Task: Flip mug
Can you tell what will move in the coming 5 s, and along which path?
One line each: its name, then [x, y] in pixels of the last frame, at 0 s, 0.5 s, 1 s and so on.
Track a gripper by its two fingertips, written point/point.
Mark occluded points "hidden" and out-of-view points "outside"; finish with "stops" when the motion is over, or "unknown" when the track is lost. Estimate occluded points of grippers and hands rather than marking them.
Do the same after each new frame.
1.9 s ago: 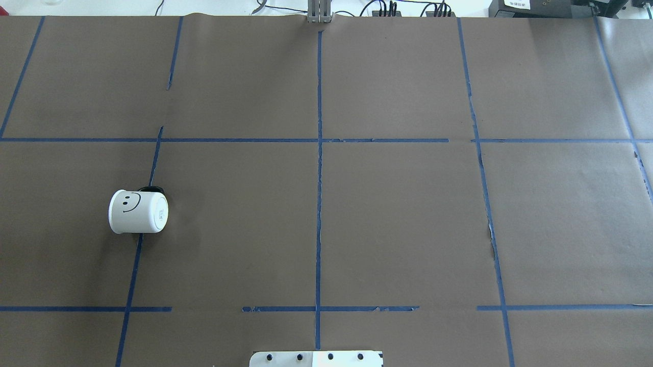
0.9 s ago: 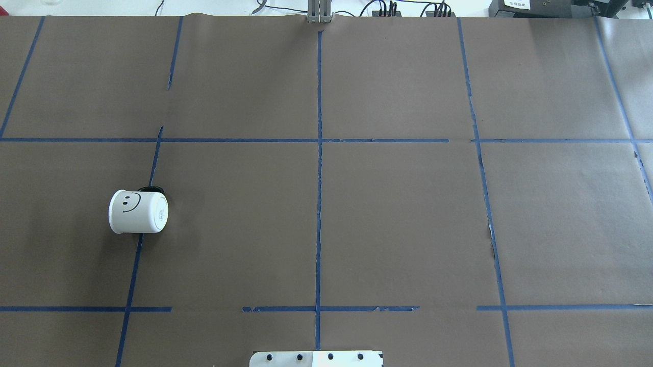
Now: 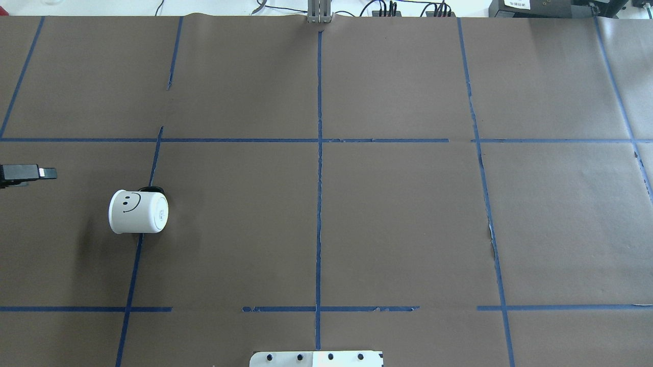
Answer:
white smiley mug: [139, 211] [139, 211] [139, 211] [139, 213] [142, 224] [149, 203] [160, 187] [196, 167] [252, 170] [292, 182] [306, 189]
robot's left gripper: [23, 179]/[50, 173] [65, 192]/[77, 182] [103, 195]/[108, 188] [126, 210]/[126, 205] [137, 230]/[137, 228] [144, 209]/[144, 208] [154, 188]/[155, 187] [201, 163]/[203, 161] [271, 159]/[274, 157] [312, 176]/[315, 175] [324, 190]/[327, 189]

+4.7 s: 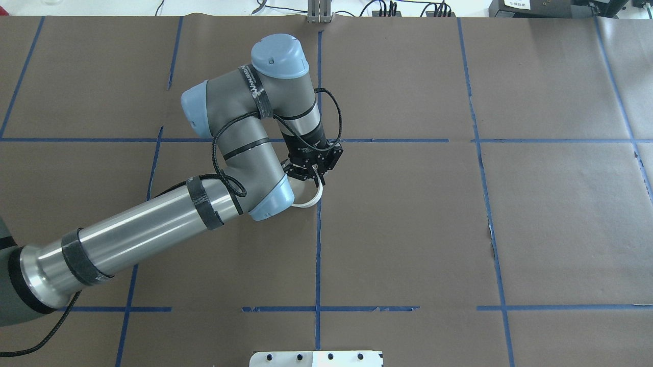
robot's left gripper: [317, 184]/[320, 183] [327, 193]/[331, 191] [295, 159]/[329, 146] [169, 111]/[211, 103] outside/[35, 111] outside outside stops

